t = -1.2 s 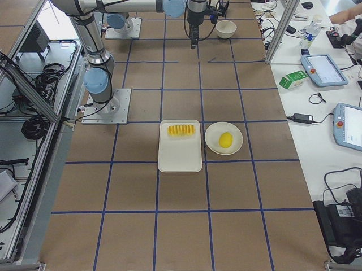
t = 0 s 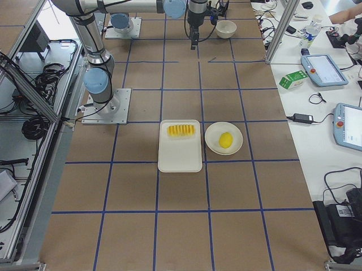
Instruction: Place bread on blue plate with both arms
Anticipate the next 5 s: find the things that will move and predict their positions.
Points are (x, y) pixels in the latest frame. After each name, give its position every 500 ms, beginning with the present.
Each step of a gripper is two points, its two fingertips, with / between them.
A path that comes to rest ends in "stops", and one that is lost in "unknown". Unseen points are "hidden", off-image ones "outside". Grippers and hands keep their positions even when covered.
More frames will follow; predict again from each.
ridged yellow bread: (181, 130) (181, 130) (181, 130) (181, 130) (181, 130) (181, 129) (183, 125) (190, 106) (192, 91) (191, 78) (191, 64)
blue plate: hidden hidden (192, 1) (192, 1) (192, 1) (192, 1) (191, 0) hidden hidden hidden (204, 54)
left gripper: (193, 50)/(193, 47) (192, 75)/(193, 72) (191, 100)/(192, 96) (190, 114)/(191, 110) (188, 128)/(189, 123) (187, 134)/(189, 130) (188, 128)/(189, 124) (195, 108)/(196, 105) (197, 93)/(198, 89) (196, 79)/(197, 76) (195, 66)/(196, 62)

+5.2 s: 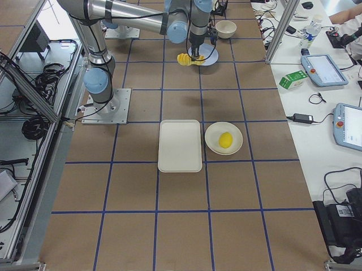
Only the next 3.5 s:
ridged yellow bread: (191, 59) (189, 55) (189, 50) (194, 53) (198, 55) (198, 58) (199, 61) (200, 63)
blue plate: (204, 54) (202, 58) (200, 61) stops
left gripper: (195, 61)/(196, 58) (194, 56)/(194, 53) (193, 52)/(193, 49) (197, 55)/(198, 51) (201, 56)/(202, 52) (202, 52)/(203, 48) (204, 48)/(205, 44) (204, 46)/(205, 42)

